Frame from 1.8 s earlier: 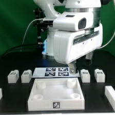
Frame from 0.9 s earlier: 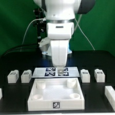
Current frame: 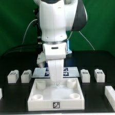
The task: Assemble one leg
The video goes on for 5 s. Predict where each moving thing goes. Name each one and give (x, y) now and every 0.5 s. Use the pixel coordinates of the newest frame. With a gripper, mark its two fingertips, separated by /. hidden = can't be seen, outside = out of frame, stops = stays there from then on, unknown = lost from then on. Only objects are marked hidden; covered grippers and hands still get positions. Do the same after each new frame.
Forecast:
white square tabletop: (56, 93) (57, 92) (57, 92) (61, 94) (85, 100) stops
robot gripper: (57, 86)/(56, 75) (57, 81)/(57, 80) (57, 81)/(57, 80) (60, 82)/(60, 81) (82, 88)/(81, 86) (83, 89)/(82, 87) (82, 93)/(81, 83) (82, 94)/(80, 82) (82, 95)/(80, 82) (81, 87)/(84, 75) (86, 79)/(99, 70)

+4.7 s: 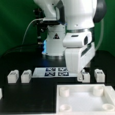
white table leg with tags: (100, 75) (100, 75) (100, 75) (100, 75) (100, 75) (100, 75) (100, 75) (103, 75) (103, 73) (104, 64) (106, 53)
robot gripper: (81, 81)/(87, 70) (89, 77)/(107, 70) (90, 76)/(113, 70) (92, 74)/(114, 71) (93, 75)/(114, 73) (93, 76)/(114, 74) (95, 77)/(114, 76) (99, 78)/(108, 77) (100, 76)/(109, 75) (100, 65)/(111, 64) (101, 49)/(113, 48)

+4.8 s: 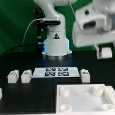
white table leg with tags: (104, 54) (107, 51) (109, 52) (111, 58) (114, 78) (112, 85) (109, 92) (109, 94) (109, 95) stops
robot gripper: (100, 54)/(113, 52) (102, 43)/(114, 41) (102, 39)/(114, 37) (103, 45)/(114, 43) (106, 65)/(114, 63) (104, 72)/(114, 70) (101, 79)/(114, 77) (101, 81)/(114, 79) (100, 83)/(114, 80) (96, 85)/(114, 81) (95, 85)/(114, 80)

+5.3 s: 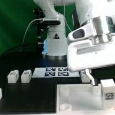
white table leg with tags: (108, 95) (108, 96) (108, 96) (109, 96) (108, 96) (108, 95) (108, 94) (107, 94) (106, 94) (108, 94) (110, 93)
robot gripper: (96, 84)/(114, 80) (97, 87)/(114, 81) (97, 89)/(114, 82) (100, 89)/(114, 84) (100, 88)/(114, 87) (103, 84)/(114, 89) (105, 82)/(114, 91) (99, 86)/(114, 89) (93, 89)/(114, 87) (98, 88)/(114, 87) (103, 87)/(114, 88)

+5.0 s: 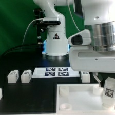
white table leg with tags: (110, 93) (109, 96) (109, 96) stops
robot gripper: (103, 87)/(114, 88) (102, 86)/(112, 92) (100, 87)/(114, 92) (98, 88)/(114, 92) (99, 88)/(114, 91) (100, 88)/(114, 91) (101, 88)/(114, 91) (100, 87)/(114, 92) (100, 86)/(114, 93) (96, 90)/(114, 89) (99, 90)/(114, 90)

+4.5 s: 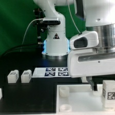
robot gripper: (96, 90)/(114, 89) (99, 90)/(114, 90) (102, 88)/(113, 93) (104, 86)/(112, 96) (101, 87)/(114, 96) (94, 89)/(114, 93) (100, 90)/(114, 90) (103, 88)/(114, 91) (104, 85)/(112, 95) (102, 85)/(113, 96) (96, 88)/(114, 94)

